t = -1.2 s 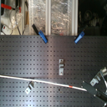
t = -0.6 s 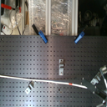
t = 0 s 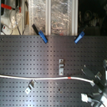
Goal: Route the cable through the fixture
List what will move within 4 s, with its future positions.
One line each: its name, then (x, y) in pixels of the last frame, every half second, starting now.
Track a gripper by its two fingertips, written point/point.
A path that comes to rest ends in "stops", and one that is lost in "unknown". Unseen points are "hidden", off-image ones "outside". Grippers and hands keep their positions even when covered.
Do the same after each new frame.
white cable with red band: (47, 79) (46, 78) (44, 78) (41, 78) (41, 77) (41, 77) (41, 77) stops
robot's right gripper: (96, 85)/(96, 84) (93, 79)/(94, 78) (93, 77)/(93, 76) (90, 76)/(91, 75) (91, 76)/(91, 75) (91, 76)/(91, 75) (91, 74)/(91, 73) (88, 71)/(88, 70) (85, 64)/(85, 63)

